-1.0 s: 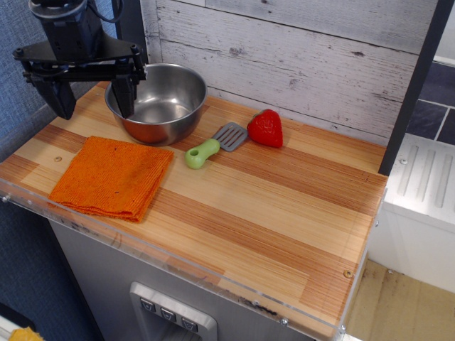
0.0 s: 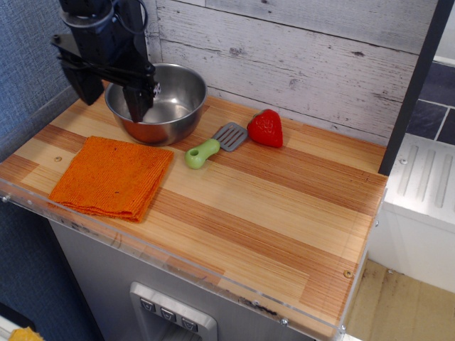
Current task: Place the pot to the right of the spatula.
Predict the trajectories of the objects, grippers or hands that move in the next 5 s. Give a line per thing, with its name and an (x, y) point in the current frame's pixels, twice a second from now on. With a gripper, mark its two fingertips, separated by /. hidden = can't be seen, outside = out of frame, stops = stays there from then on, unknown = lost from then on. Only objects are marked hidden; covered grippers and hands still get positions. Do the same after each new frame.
stainless steel pot: (156, 104) (156, 104) (156, 104) (156, 104) (156, 104) (157, 104) (161, 103) (154, 98) (182, 75) (230, 113) (264, 170)
black robot gripper: (90, 104)/(137, 121) (131, 101)/(158, 128) (155, 99)/(176, 129) (174, 111)/(192, 141) (171, 121)/(186, 151) (175, 134)/(181, 144) (177, 134)/(181, 139) (170, 124)/(174, 129) (199, 109)/(203, 114) (236, 158)/(238, 164) (259, 221)/(260, 229)

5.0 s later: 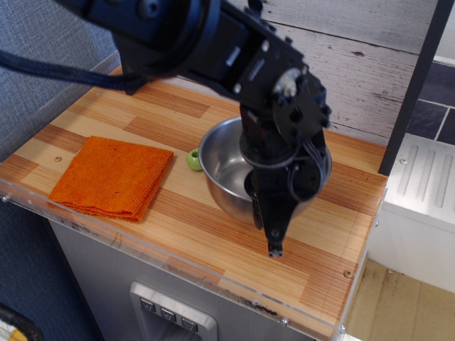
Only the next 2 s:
stainless steel pot: (264, 170) (274, 191) (273, 196) stops
black robot gripper: (259, 221)/(260, 229) (266, 243)/(267, 251) (262, 238)/(263, 259) (264, 210)/(266, 248) (264, 163)/(268, 210)

